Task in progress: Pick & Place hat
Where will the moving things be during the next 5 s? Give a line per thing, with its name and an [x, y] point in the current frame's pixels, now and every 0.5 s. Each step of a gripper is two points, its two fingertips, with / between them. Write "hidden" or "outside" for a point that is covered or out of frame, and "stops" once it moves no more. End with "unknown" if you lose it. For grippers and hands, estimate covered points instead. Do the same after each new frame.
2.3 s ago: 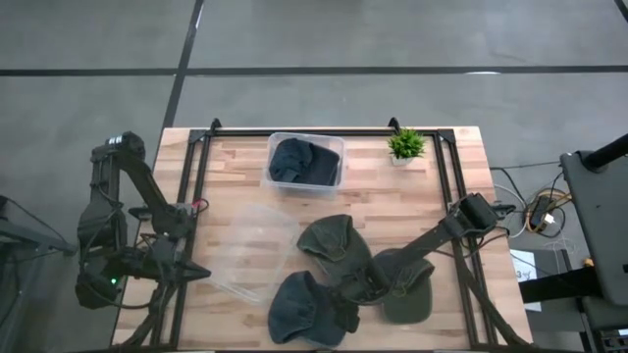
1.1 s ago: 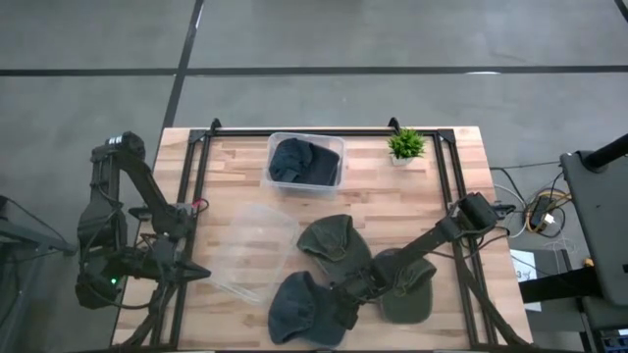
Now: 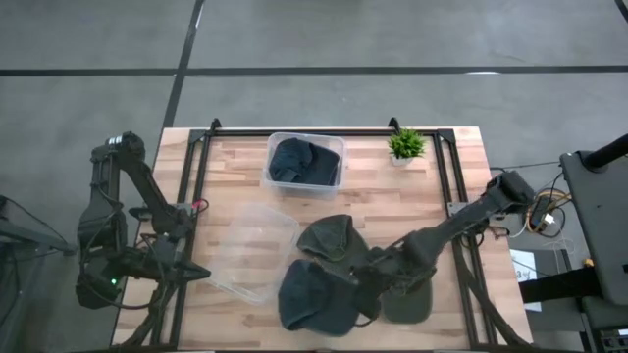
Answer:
navy blue cap: [318, 298] [333, 266] [335, 260] [327, 261] [303, 240] [257, 213] [222, 205] [218, 206] [214, 208] [223, 197] [252, 169]
robot's left gripper: [210, 276]/[210, 276] [214, 269]/[214, 269] [216, 250]/[216, 250] [218, 249]/[218, 249] [225, 242]/[225, 250] [231, 230]/[234, 250] [230, 228]/[234, 246] [233, 219]/[237, 229] [236, 225]/[236, 225] [234, 215]/[234, 216] [248, 176]/[249, 177]
robot's right gripper: [357, 293]/[357, 293] [381, 269]/[381, 269] [378, 262]/[378, 262] [373, 264]/[373, 264] [352, 250]/[352, 250] [305, 223]/[305, 223] [276, 212]/[276, 212] [266, 219]/[266, 218] [273, 219]/[274, 217] [307, 218]/[311, 208] [343, 207]/[348, 198]

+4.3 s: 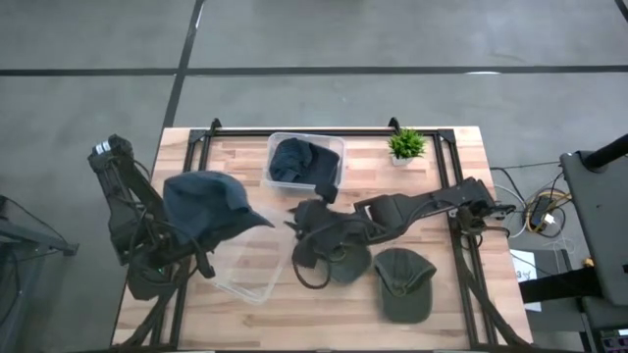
navy blue cap: [212, 209] [240, 180] [269, 151] [294, 131] [306, 143] [304, 143] [303, 146] stops
robot's left gripper: [234, 222]/[234, 222] [242, 192]/[242, 192] [277, 162]/[277, 162] [311, 150]/[312, 150] [329, 154]/[329, 154] [325, 153]/[325, 153] [322, 160]/[323, 160] stops
robot's right gripper: [285, 220]/[289, 211] [332, 211]/[337, 202] [358, 200]/[363, 191] [383, 187]/[387, 178] [388, 188]/[392, 180] [395, 184]/[399, 176] stops

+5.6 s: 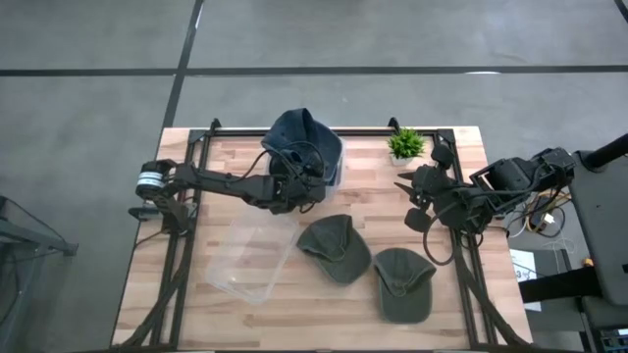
navy blue cap: [302, 147] [301, 150] [302, 154] [303, 157] stops
robot's left gripper: [321, 161]/[322, 159] [321, 164]/[324, 157] [325, 169]/[330, 160] [330, 182]/[335, 172] [311, 148]/[317, 140] [298, 135]/[308, 131] [298, 145]/[309, 143] [298, 147]/[310, 146] [295, 112]/[308, 113] [299, 129]/[311, 132] [282, 128]/[295, 131]

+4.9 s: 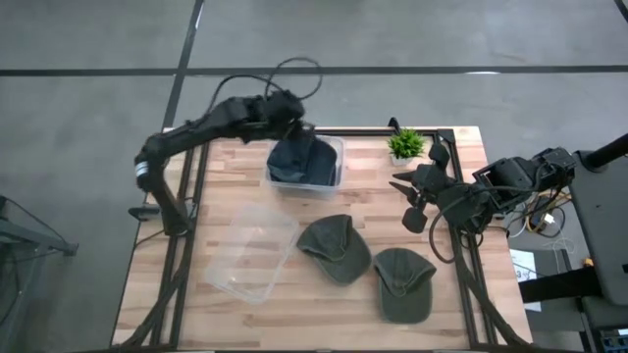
dark green cap: [404, 284] [404, 284] [404, 284] [404, 284] [404, 284] [404, 284] [403, 286] [401, 289] [395, 290] [379, 267] [341, 235]
robot's left gripper: [289, 117]/[301, 120] [269, 171]/[280, 178] [246, 220]/[251, 231] [244, 223]/[249, 234] [246, 227]/[250, 238] [247, 231]/[251, 243] [247, 231]/[251, 243] [247, 231]/[251, 243] [247, 231]/[251, 243] [245, 227]/[249, 240] [233, 214]/[236, 228]
robot's right gripper: [390, 182]/[392, 177] [390, 198]/[391, 193] [392, 251]/[391, 246] [441, 277]/[443, 274] [431, 302]/[441, 296] [427, 301]/[441, 296] [418, 300]/[430, 297] [420, 301]/[423, 300] [423, 299]/[424, 299] [403, 283]/[403, 283] [356, 254]/[356, 254]

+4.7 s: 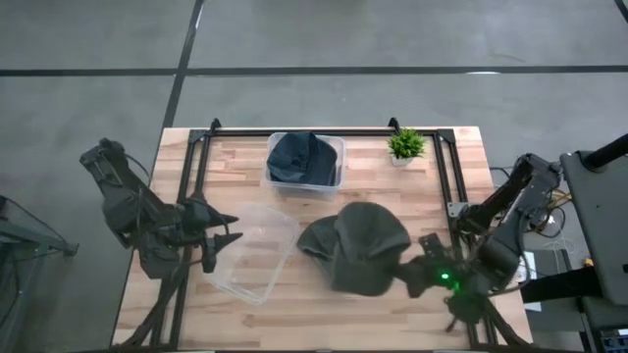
dark green cap: [368, 248] [324, 227] [314, 210] [305, 194] [305, 193] [304, 191] [302, 190] [300, 189] [285, 186] [268, 230] [253, 238]
robot's left gripper: [239, 221]/[244, 234] [235, 213]/[237, 227] [241, 220]/[242, 235] [247, 219]/[249, 232] [255, 210]/[260, 222] [261, 201]/[266, 212] [267, 200]/[269, 205] [267, 201]/[267, 201] [256, 198]/[256, 198] [242, 237]/[242, 237] [229, 247]/[230, 247]
robot's right gripper: [387, 268]/[387, 268] [343, 249]/[343, 249] [322, 237]/[322, 237] [323, 219]/[323, 219] [321, 216]/[322, 216] [321, 216]/[321, 216] [320, 216]/[320, 216] [317, 222]/[319, 220] [335, 239]/[341, 230] [358, 227]/[362, 218] [359, 226]/[363, 216]

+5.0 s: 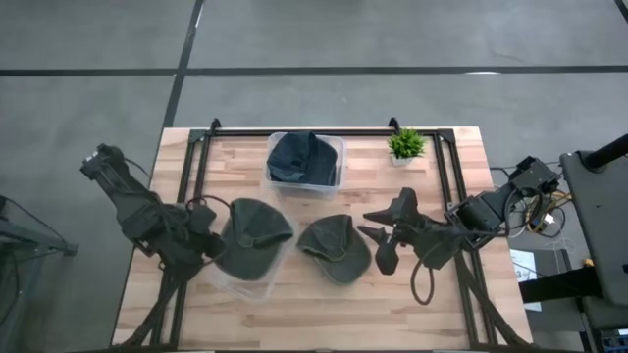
dark green cap: [253, 238] [252, 243] [252, 247] [251, 251] [253, 249] [256, 245] [255, 249] stops
robot's left gripper: [229, 247]/[230, 247] [232, 258]/[232, 258] [233, 256]/[235, 257] [235, 254]/[237, 254] [237, 251]/[239, 252] [242, 242]/[244, 243] [242, 242]/[245, 244] [236, 242]/[246, 246] [235, 221]/[244, 225] stops
robot's right gripper: [359, 226]/[363, 216] [358, 226]/[363, 217] [358, 227]/[362, 217] [358, 227]/[362, 218] [357, 227]/[362, 218] [357, 227]/[361, 219] [357, 228]/[361, 218] [356, 233]/[361, 224] [371, 242]/[378, 234] [362, 244]/[371, 234] [360, 247]/[368, 237]

